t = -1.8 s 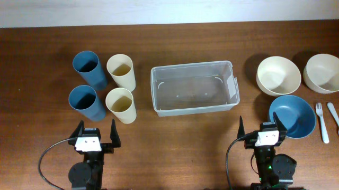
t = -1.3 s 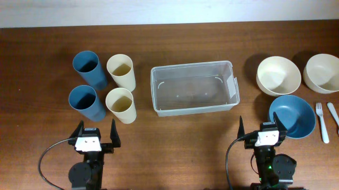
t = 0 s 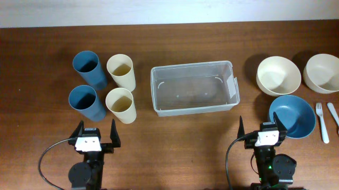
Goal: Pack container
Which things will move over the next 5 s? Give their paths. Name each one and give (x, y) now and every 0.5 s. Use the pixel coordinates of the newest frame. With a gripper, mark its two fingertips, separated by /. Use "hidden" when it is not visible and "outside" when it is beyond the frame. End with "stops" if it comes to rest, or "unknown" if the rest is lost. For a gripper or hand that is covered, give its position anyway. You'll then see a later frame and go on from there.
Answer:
robot's right gripper: (241, 116)/(271, 113) (241, 116)/(271, 113) (241, 116)/(271, 113) (241, 116)/(271, 113) (239, 117)/(268, 113) (232, 118)/(254, 116) (237, 112)/(262, 118) (257, 88)/(284, 100) (308, 114)/(325, 138) (298, 124)/(309, 143) (297, 134)/(297, 134)

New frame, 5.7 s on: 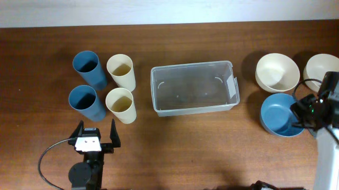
blue bowl: (282, 115) (282, 115) (284, 123) (284, 123) (284, 123) (283, 124) (279, 125) (275, 126) (275, 125) (275, 125) (278, 120)
robot's right gripper: (304, 115)/(304, 115) (281, 119)/(292, 132) (274, 129)/(285, 142) (282, 120)/(294, 134) (288, 132)/(299, 152) (282, 138)/(289, 153) (283, 145)/(283, 145) (287, 146)/(287, 146) (289, 137)/(294, 148) (287, 134)/(295, 151) (283, 140)/(283, 140)

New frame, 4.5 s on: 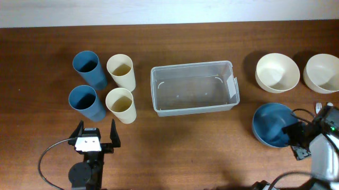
blue bowl: (275, 125) (278, 120) (279, 120) (282, 119) (270, 106) (245, 77) (201, 70) (187, 77) (178, 83) (175, 86) (175, 89)
robot's right gripper: (287, 134)/(295, 151) (283, 140)/(283, 140) (283, 141)/(283, 141) (289, 140)/(289, 140) (285, 132)/(285, 132) (271, 82)/(271, 82) (210, 75)/(210, 75) (199, 81)/(199, 81) (194, 83)/(194, 83) (193, 87)/(193, 87) (190, 87)/(195, 87)

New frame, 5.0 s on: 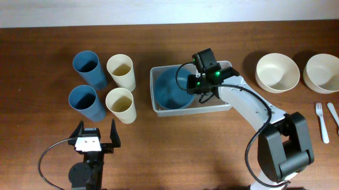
cream bowl: (278, 73) (278, 73) (278, 73) (278, 73) (278, 73) (275, 74) (271, 75) (274, 68) (269, 52) (209, 62) (190, 77)
robot's right gripper: (190, 87)/(195, 87) (188, 85)/(197, 86) (238, 62)/(251, 67) (295, 59)/(309, 72) (285, 75)/(298, 87) (281, 85)/(289, 92) (281, 91)/(281, 91) (287, 88)/(287, 88) (278, 67)/(278, 67) (214, 71)/(214, 71) (196, 85)/(196, 85)

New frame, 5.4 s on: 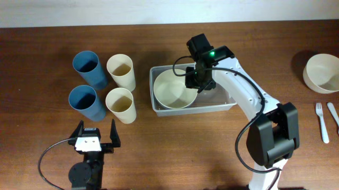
cream bowl: (325, 73) (325, 73) (325, 73) (325, 73) (325, 73) (324, 74) (316, 75) (305, 72) (293, 62) (256, 49) (186, 69)
robot's right gripper: (188, 84)/(198, 85) (252, 51)/(266, 59) (323, 60)/(334, 77) (331, 77)/(338, 95) (321, 83)/(328, 99) (321, 86)/(325, 97) (323, 92)/(323, 92) (315, 94)/(315, 94) (309, 74)/(309, 74) (268, 62)/(268, 62) (207, 71)/(207, 71)

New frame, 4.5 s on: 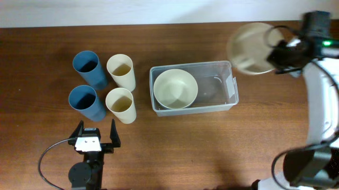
cream bowl: (256, 49) (186, 69) (175, 81) (176, 88) stops
robot's right gripper: (268, 62)/(268, 62) (207, 71)/(207, 71) (194, 79)/(196, 79) (191, 79)/(198, 79) (179, 91)/(185, 90) (181, 93)/(189, 91) (238, 74)/(250, 76) (245, 71)/(264, 75) (301, 75)/(322, 89) (320, 97)/(337, 112) (322, 105)/outside

